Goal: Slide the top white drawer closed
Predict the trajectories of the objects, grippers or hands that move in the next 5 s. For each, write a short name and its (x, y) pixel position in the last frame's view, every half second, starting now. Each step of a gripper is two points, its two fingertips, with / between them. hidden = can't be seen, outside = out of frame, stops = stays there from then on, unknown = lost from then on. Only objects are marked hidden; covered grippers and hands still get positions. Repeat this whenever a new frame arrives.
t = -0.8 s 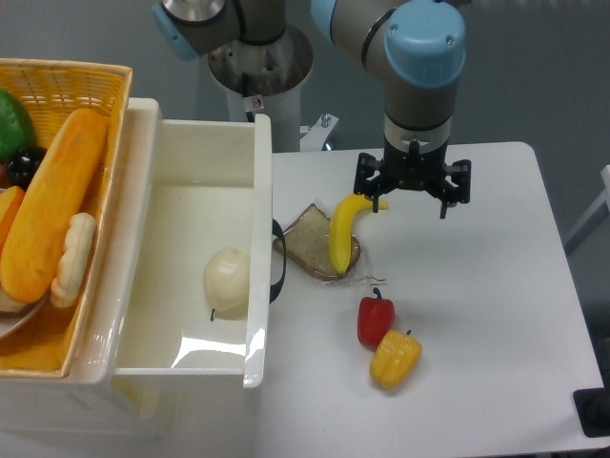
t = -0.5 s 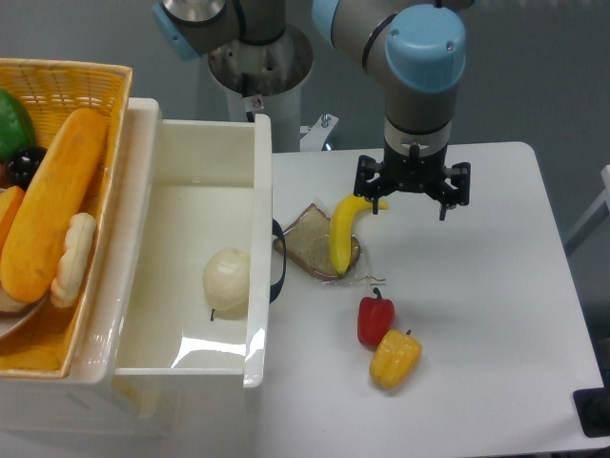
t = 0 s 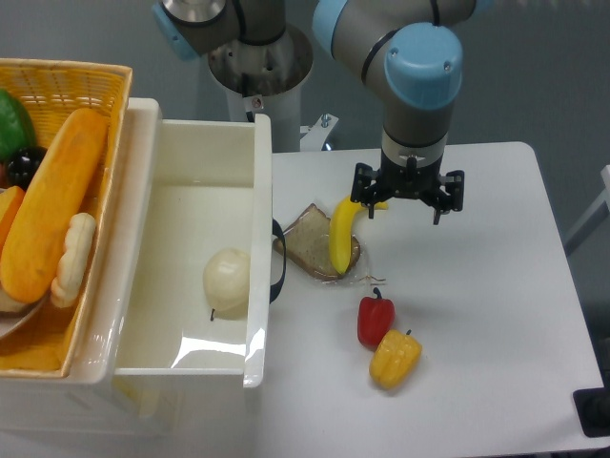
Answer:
white drawer with black handle: (196, 250) (196, 250) (196, 250) (196, 250) (196, 250) (192, 250) (183, 251) (171, 252) (151, 251) (130, 250) (112, 250)
pale cream pear: (227, 280) (227, 280) (227, 280) (227, 280) (227, 280) (223, 281) (214, 282) (203, 282) (182, 281) (162, 281) (152, 280)
gripper: (432, 217)/(373, 212) (425, 228)/(368, 226) (397, 254)/(342, 253) (368, 271)/(316, 266) (354, 276)/(302, 271) (344, 278)/(292, 272) (340, 278)/(287, 271) (329, 279)/(276, 271) (316, 277)/(263, 267) (299, 278)/(245, 266) (283, 280)/(228, 266)

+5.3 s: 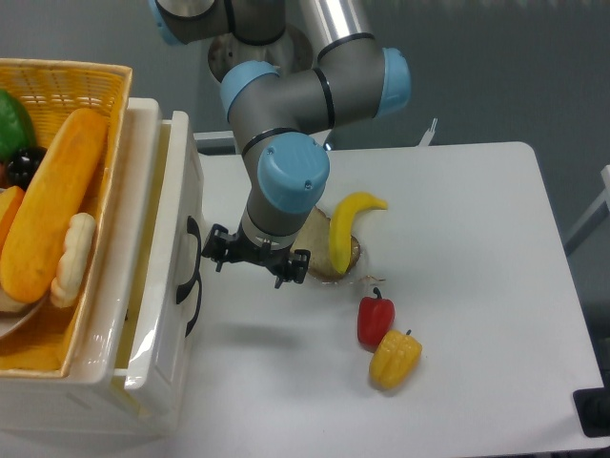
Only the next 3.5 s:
white drawer with black handle: (104, 250) (96, 250) stops
gripper: (275, 282)/(221, 267) (268, 282)/(214, 266) (265, 283)/(211, 266) (264, 283)/(210, 266) (271, 284)/(217, 268) (345, 280)/(287, 271) (417, 261)/(360, 246) (479, 212)/(422, 191)

